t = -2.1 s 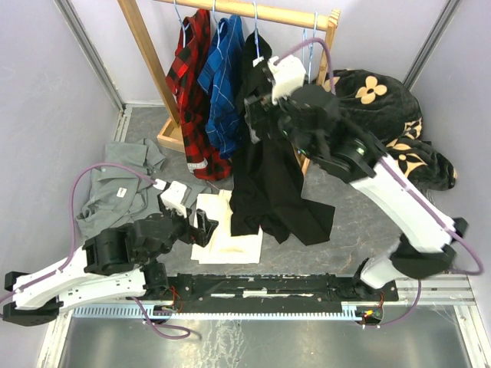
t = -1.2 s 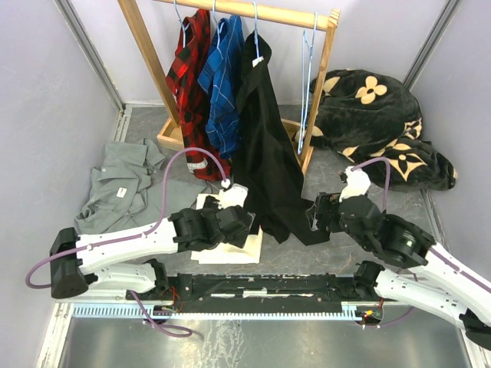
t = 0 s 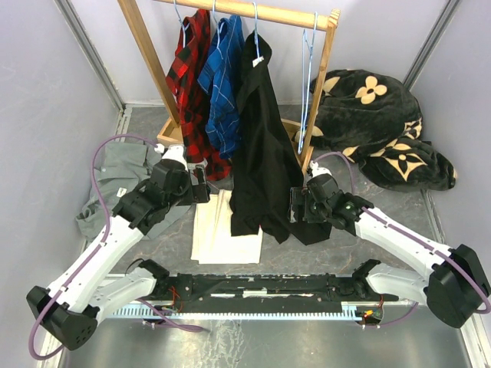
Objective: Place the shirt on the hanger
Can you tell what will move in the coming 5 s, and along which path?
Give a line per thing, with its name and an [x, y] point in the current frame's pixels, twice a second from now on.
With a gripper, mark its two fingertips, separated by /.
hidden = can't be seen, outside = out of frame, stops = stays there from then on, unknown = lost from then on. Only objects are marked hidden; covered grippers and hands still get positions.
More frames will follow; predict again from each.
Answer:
black shirt: [269, 157] [267, 156] [262, 150] [256, 140] [252, 129] [253, 123] [254, 124] [253, 124] [254, 124] [256, 119] [257, 110]
robot's right gripper: [289, 215]/[314, 214] [284, 218]/[308, 217] [268, 208]/[291, 209] [260, 189]/[262, 189] [256, 150]/[257, 151] [261, 134]/[263, 134] [266, 143]/[285, 144] [263, 179]/[286, 180] [244, 186]/[265, 189] [253, 173]/[253, 173] [259, 140]/[259, 140]

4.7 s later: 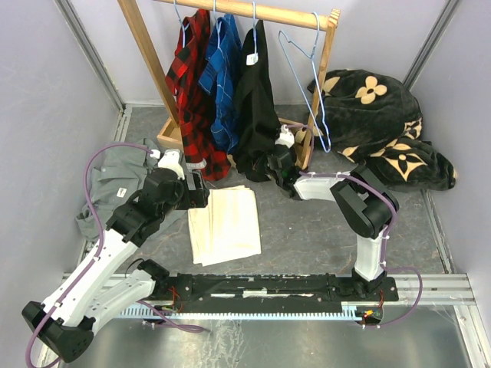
black shirt: [256, 115] [258, 104] [258, 105] [259, 106] [261, 109] [262, 110] [262, 110] [257, 106] [256, 106] [258, 109] [258, 110]
robot's right gripper: [255, 156]/[255, 156] [263, 134]/[263, 134] [262, 143]/[267, 143] [268, 155]/[283, 156] [279, 170]/[295, 171] [296, 171]/[296, 171] [292, 152]/[292, 152] [265, 130]/[265, 130] [242, 138]/[242, 138] [264, 160]/[266, 159] [285, 187]/[287, 187]

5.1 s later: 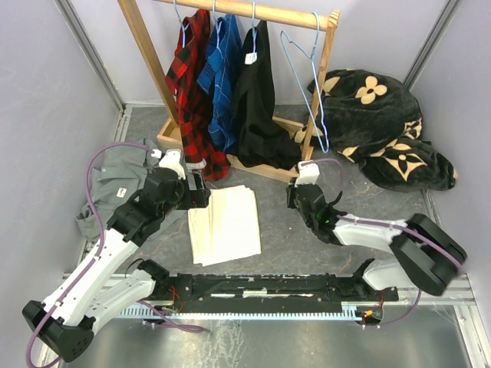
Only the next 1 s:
robot's left gripper: [182, 192]/[208, 191] [172, 186]/[199, 185] [157, 184]/[185, 181]
robot's right gripper: [288, 187]/[290, 187] [301, 207]/[322, 208] [353, 187]/[385, 191]

